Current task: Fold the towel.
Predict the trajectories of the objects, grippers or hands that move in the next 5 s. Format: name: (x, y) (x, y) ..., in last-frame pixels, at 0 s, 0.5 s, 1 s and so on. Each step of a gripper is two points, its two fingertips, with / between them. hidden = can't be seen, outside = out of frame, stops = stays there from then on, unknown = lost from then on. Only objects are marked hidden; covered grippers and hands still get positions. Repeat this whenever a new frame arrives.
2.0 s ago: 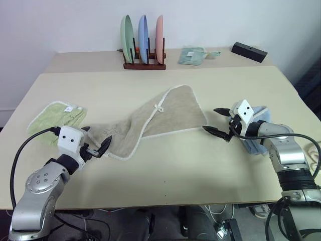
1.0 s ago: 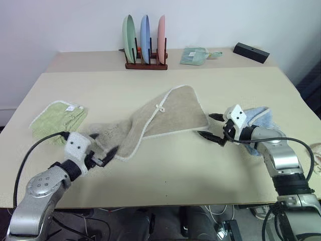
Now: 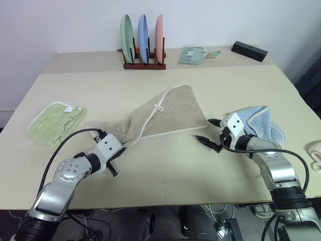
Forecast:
beige towel: (152, 120) (144, 131) (144, 132) (144, 133) (149, 138) (151, 140) (152, 133) (144, 89) (149, 92) (150, 132) (150, 130)
left gripper: (125, 147)/(127, 148) (105, 170)/(108, 172) (101, 167)/(103, 168) (96, 163)/(98, 164) (95, 159)/(97, 160) (97, 157)/(99, 158) (94, 142)/(97, 143) (76, 67)/(78, 68) (86, 100)/(88, 101) (86, 157)/(88, 159) (86, 137)/(88, 139)
right gripper: (207, 120)/(195, 136) (201, 108)/(190, 127) (196, 116)/(189, 128) (191, 124)/(188, 128) (197, 130)/(194, 134) (200, 119)/(196, 126) (203, 105)/(200, 109) (213, 57)/(212, 59) (210, 89)/(209, 91) (221, 140)/(220, 142) (212, 120)/(211, 123)

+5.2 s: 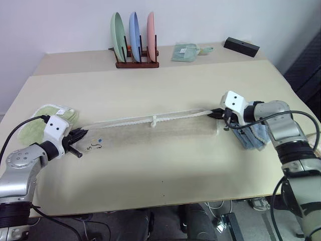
beige towel: (149, 130) (146, 129) (146, 129) (148, 128) (150, 128) (151, 128) (163, 127) (155, 129) (149, 130) stops
left gripper: (87, 129)/(88, 131) (76, 126)/(89, 131) (77, 118)/(97, 126) (98, 118)/(115, 129) (128, 125)/(142, 141) (150, 131)/(162, 149) (136, 130)/(150, 144) (135, 130)/(149, 144) (131, 131)/(146, 144) (122, 135)/(139, 145) (111, 144)/(129, 146)
right gripper: (209, 112)/(207, 115) (208, 100)/(202, 112) (217, 103)/(207, 119) (213, 126)/(202, 134) (205, 130)/(198, 132) (206, 119)/(205, 121) (224, 114)/(223, 116) (191, 126)/(190, 128) (175, 123)/(173, 125) (177, 114)/(175, 117) (171, 114)/(166, 124)

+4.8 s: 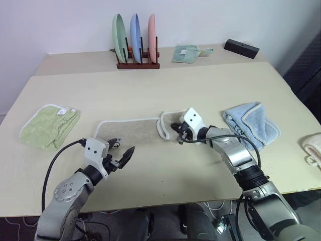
beige towel: (149, 130) (149, 130) (149, 130) (133, 126) (146, 128) (154, 129) stops
left gripper: (117, 139)/(135, 146) (101, 151)/(119, 146) (99, 131)/(103, 131) (84, 118)/(87, 118) (135, 126)/(138, 126) (160, 124)/(164, 127) (141, 107)/(152, 113) (144, 122)/(145, 123) (141, 131)/(142, 132) (115, 125)/(117, 126) (118, 128)/(120, 130)
right gripper: (172, 124)/(171, 126) (169, 100)/(159, 122) (165, 103)/(156, 126) (168, 108)/(158, 132) (179, 106)/(169, 127) (189, 107)/(178, 124) (195, 109)/(187, 120) (162, 109)/(161, 110) (161, 130)/(160, 132) (178, 115)/(165, 126) (170, 122)/(162, 127)

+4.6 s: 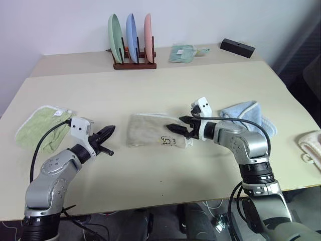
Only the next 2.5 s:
beige towel: (156, 130) (156, 129) (176, 122) (258, 98) (269, 125) (272, 126)
left gripper: (114, 126)/(115, 127) (119, 129)/(121, 130) (127, 131)/(129, 132) (142, 126)/(143, 128) (148, 128)/(150, 129) (148, 130)/(150, 132)
right gripper: (179, 118)/(166, 126) (168, 123)/(162, 127) (180, 120)/(179, 121) (263, 97)/(262, 100) (274, 122)/(273, 125) (294, 112)/(294, 117)

